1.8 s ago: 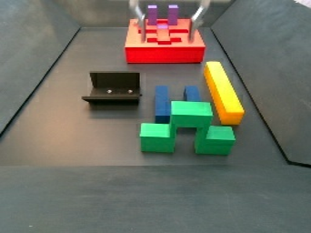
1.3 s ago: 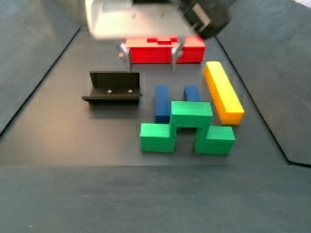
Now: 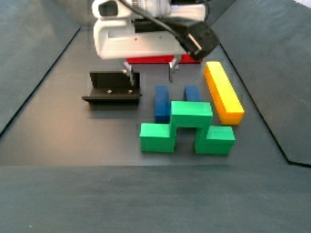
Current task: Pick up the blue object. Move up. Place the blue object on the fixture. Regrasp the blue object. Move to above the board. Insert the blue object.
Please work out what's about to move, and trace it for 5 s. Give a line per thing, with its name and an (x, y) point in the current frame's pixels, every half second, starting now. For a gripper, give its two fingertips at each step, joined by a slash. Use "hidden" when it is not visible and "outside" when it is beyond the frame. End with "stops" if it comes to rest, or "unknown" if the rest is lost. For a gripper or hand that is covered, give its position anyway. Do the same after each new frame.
blue U-shaped block: (180, 105) (181, 105) (182, 104) (182, 104) (183, 103) (182, 102) (185, 93) (188, 89) (179, 78) (153, 56) (135, 49)
gripper: (133, 83)/(168, 81) (138, 95)/(172, 93) (144, 96)/(177, 94) (151, 94)/(166, 93) (154, 96)/(169, 95) (154, 94)/(169, 93) (153, 78)/(170, 77) (159, 81)/(175, 80) (150, 67)/(166, 67) (124, 40)/(143, 42) (109, 30)/(127, 33)

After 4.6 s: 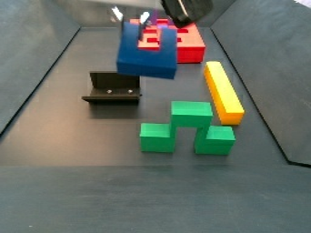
blue U-shaped block: (147, 52) (132, 48) (124, 62) (119, 68) (112, 70) (108, 71) (108, 73) (110, 75) stops
gripper: (120, 35)/(139, 38) (106, 29)/(124, 33) (99, 40)/(117, 43) (97, 54)/(113, 56) (90, 53)/(106, 55) (84, 54)/(100, 56) (86, 58)/(102, 60) (77, 56)/(112, 59) (73, 38)/(107, 39) (78, 34)/(112, 37) (73, 25)/(108, 32)

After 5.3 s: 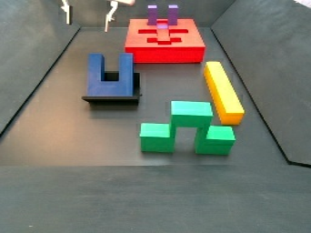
blue U-shaped block: (110, 75) (110, 75) (110, 75) (111, 75) (111, 75) (112, 75) (113, 74) (114, 72) (113, 70) (112, 69) hidden
gripper: (69, 23)/(103, 30) (64, 29)/(101, 32) (65, 44)/(104, 43) (75, 56)/(112, 53) (82, 62)/(117, 60) (81, 66)/(116, 63) (91, 64)/(106, 63) (89, 63)/(104, 62) (88, 63)/(104, 62) (81, 47)/(99, 46) outside

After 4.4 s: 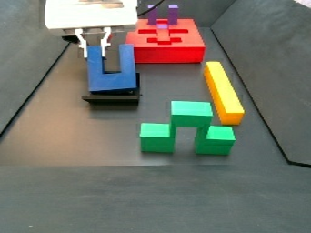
blue U-shaped block: (112, 69) hidden hidden hidden hidden hidden hidden (161, 1) (158, 18) (160, 22) (163, 22)
gripper: (86, 58)/(102, 57) outside outside outside outside outside outside outside (136, 6)/(149, 7) outside (145, 7)/(158, 8)

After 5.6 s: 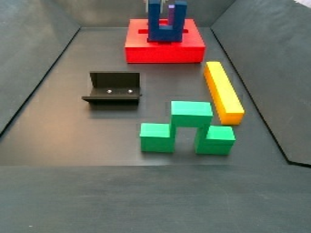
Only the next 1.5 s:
blue U-shaped block: (167, 21) (166, 26) (166, 30) (165, 35)
gripper: (146, 10)/(159, 11) (145, 16)/(159, 17) (147, 18)/(160, 19) (146, 27)/(158, 27)

